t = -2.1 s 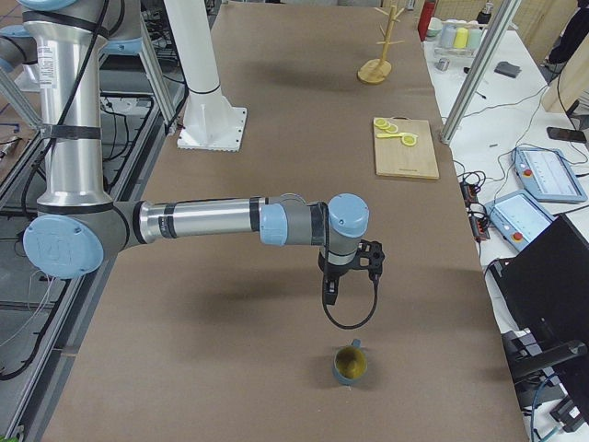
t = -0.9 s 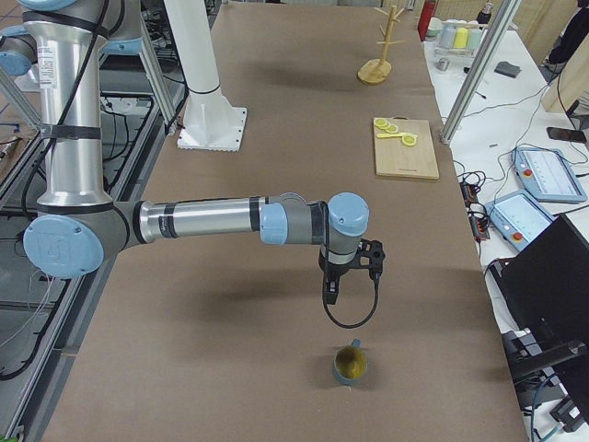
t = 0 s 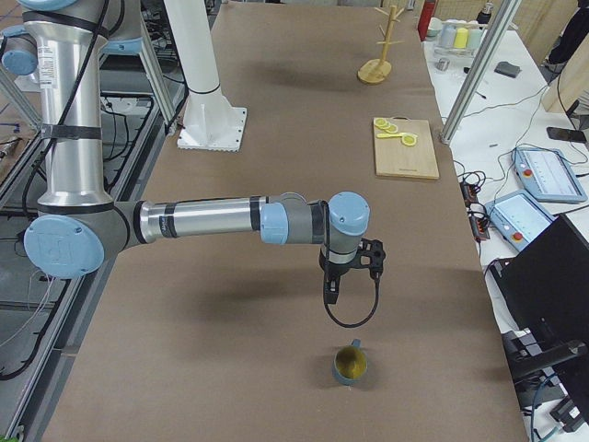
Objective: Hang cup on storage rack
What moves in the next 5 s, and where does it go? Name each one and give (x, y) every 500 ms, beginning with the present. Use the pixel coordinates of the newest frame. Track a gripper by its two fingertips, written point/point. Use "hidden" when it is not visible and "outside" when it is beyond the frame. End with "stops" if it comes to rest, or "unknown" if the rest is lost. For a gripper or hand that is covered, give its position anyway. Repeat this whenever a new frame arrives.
robot's right gripper: (331, 267)/(329, 298) (331, 266)/(329, 297) (331, 266)/(329, 297) (331, 266)/(329, 297) (334, 263)/(333, 294) (339, 267)/(336, 298) (347, 294)/(339, 327) (360, 333)/(349, 367) (360, 357)/(347, 391) (353, 363)/(338, 396) (349, 364)/(334, 397)

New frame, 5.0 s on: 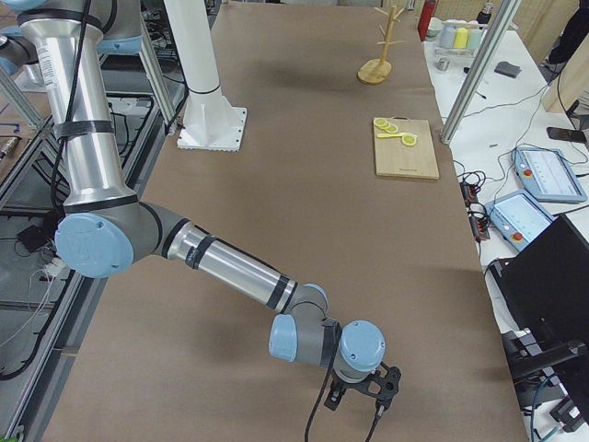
blue cup with yellow interior: hidden hidden hidden hidden hidden hidden hidden (357, 124) (345, 122) (333, 121) (329, 124)
robot's right gripper: (349, 364)/(334, 397) (349, 359)/(336, 391) (347, 363)/(334, 396) (345, 366)/(334, 394) (349, 370)/(348, 373) (402, 333)/(402, 334) (420, 214)/(421, 216) (372, 134)/(373, 135) (348, 122)/(349, 123) (339, 122)/(339, 123) (336, 125)/(336, 126)

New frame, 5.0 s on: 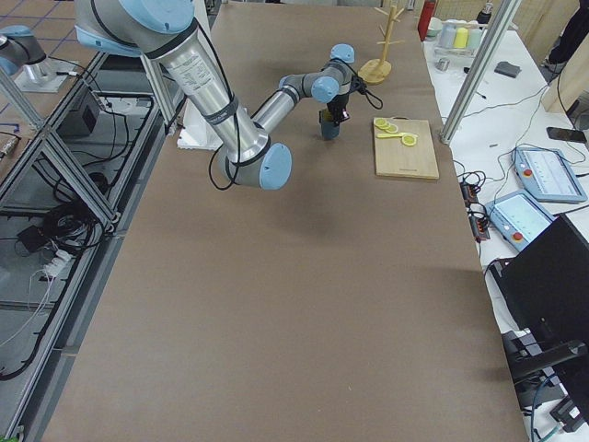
blue cup with yellow interior: (329, 124) (329, 125) (329, 126) (329, 126) (329, 126) (329, 126) (329, 126) (329, 126) (329, 126) (331, 125) (341, 115)
robot's left gripper: outside outside outside outside outside/(340, 2) (349, 44)/(338, 47) (340, 84)/(326, 88) (325, 103)/(310, 109) (324, 114)/(310, 120) (326, 116)/(316, 122) (328, 117)/(325, 120)
robot's right gripper: (336, 125)/(336, 126) (334, 126)/(335, 127) (332, 105)/(340, 117) (339, 104)/(347, 121) (357, 125)/(360, 146) (359, 152)/(361, 174) (361, 159)/(362, 181) (363, 158)/(364, 180) stops

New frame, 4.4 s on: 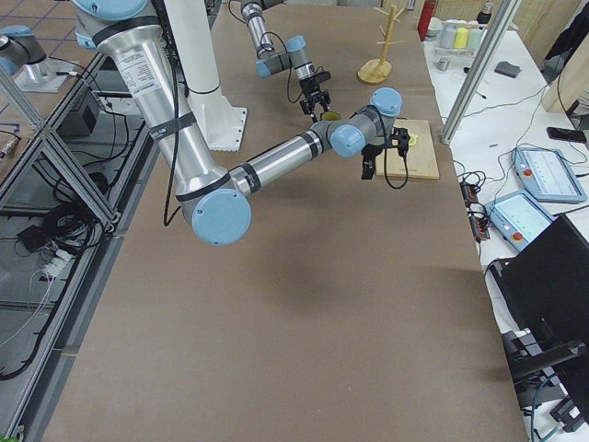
blue cup with yellow interior: (329, 126) (340, 116) (350, 106) (358, 88) (365, 66) (372, 46) (379, 36) (387, 26) (394, 19) (401, 19) (403, 20)
robot's left gripper: (327, 115)/(314, 121) (328, 117)/(323, 120) (339, 107)/(337, 108) (356, 78)/(354, 78) (363, 58)/(363, 56) (357, 49)/(357, 45) (356, 34)/(358, 29) (371, 25)/(373, 20) (381, 21)/(383, 16) (388, 23)/(389, 18) (391, 23)/(393, 18)
robot's right gripper: (364, 156)/(364, 178) (364, 155)/(364, 177) (364, 151)/(363, 173) (363, 144)/(363, 166) (361, 136)/(361, 159) (361, 134)/(361, 156) stops

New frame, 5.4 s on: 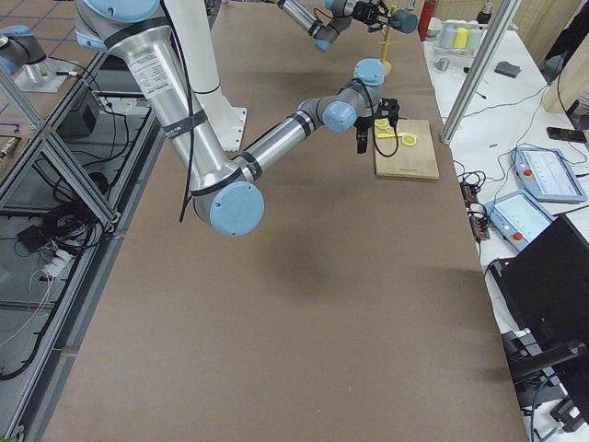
robot's left gripper: (391, 25)/(393, 20) (390, 26)/(392, 21) (388, 26)/(390, 22) (387, 26)/(389, 22) (385, 26)/(387, 22) (382, 30)/(388, 15) (377, 28)/(386, 8) (363, 13)/outside outside outside outside
robot's right gripper: (360, 131)/(360, 152) (360, 130)/(361, 151) (359, 129)/(360, 150) (359, 129)/(359, 150) (358, 130)/(359, 151) (358, 129)/(359, 150) (358, 129)/(359, 150) (358, 130)/(359, 151) (365, 150)/(364, 172) (375, 213)/(373, 238) (364, 264)/(363, 292)

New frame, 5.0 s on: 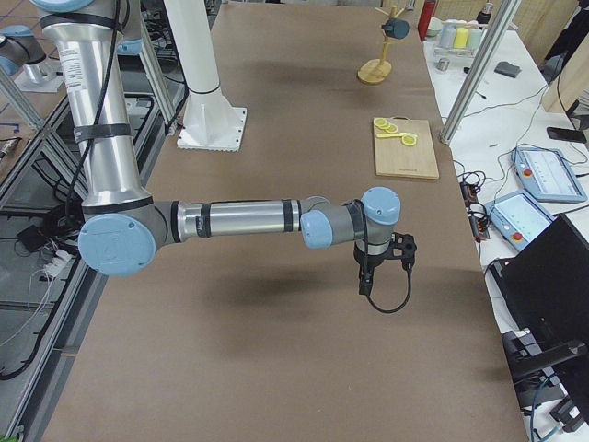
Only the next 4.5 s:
robot's left gripper: outside outside outside outside outside outside/(332, 0) outside stops
robot's right gripper: (364, 264)/(363, 292) (351, 280)/(349, 311) (335, 285)/(331, 317) (335, 284)/(331, 316) (334, 285)/(329, 317) (335, 284)/(330, 316) (335, 281)/(331, 313) (336, 274)/(331, 305) (336, 265)/(330, 296) (334, 266)/(328, 297)

